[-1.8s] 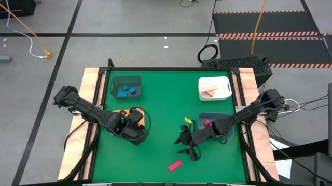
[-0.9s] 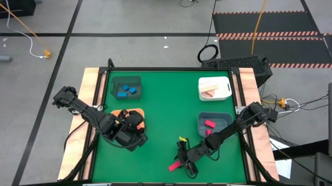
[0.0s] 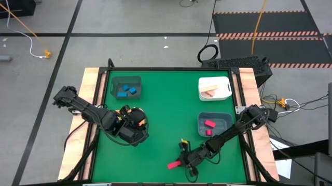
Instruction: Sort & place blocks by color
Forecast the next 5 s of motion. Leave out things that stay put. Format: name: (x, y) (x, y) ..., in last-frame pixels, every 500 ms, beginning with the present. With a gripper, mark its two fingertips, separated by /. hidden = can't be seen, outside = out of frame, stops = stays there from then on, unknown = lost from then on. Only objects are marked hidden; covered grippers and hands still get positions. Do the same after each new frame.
long red block: (174, 165) (178, 156) (198, 133) (204, 130) (206, 128) (203, 128) stops
robot's left gripper: (143, 117)/(147, 123) (142, 119)/(147, 125) (142, 120)/(147, 126) (145, 122)/(150, 127) (150, 119)/(155, 123) stops
robot's right gripper: (178, 165)/(177, 162) (181, 157)/(180, 154) (202, 134)/(201, 131) (211, 129)/(211, 126) (212, 129)/(211, 126) (211, 131)/(210, 124) (207, 126)/(205, 118) (210, 124)/(207, 116) (211, 129)/(207, 121) stops

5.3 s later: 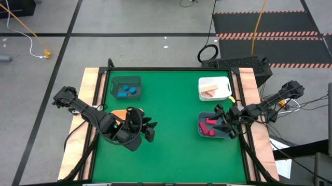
robot's left gripper: (152, 119)/(157, 123) (152, 119)/(157, 123) (152, 119)/(157, 123) (152, 119)/(157, 123) (157, 115)/(161, 121) (157, 105)/(159, 111) (148, 96)/(150, 103) (138, 100)/(140, 105) (136, 103)/(136, 108) stops
robot's right gripper: (213, 128)/(209, 121) (209, 130)/(206, 123) (207, 132)/(204, 125) stops

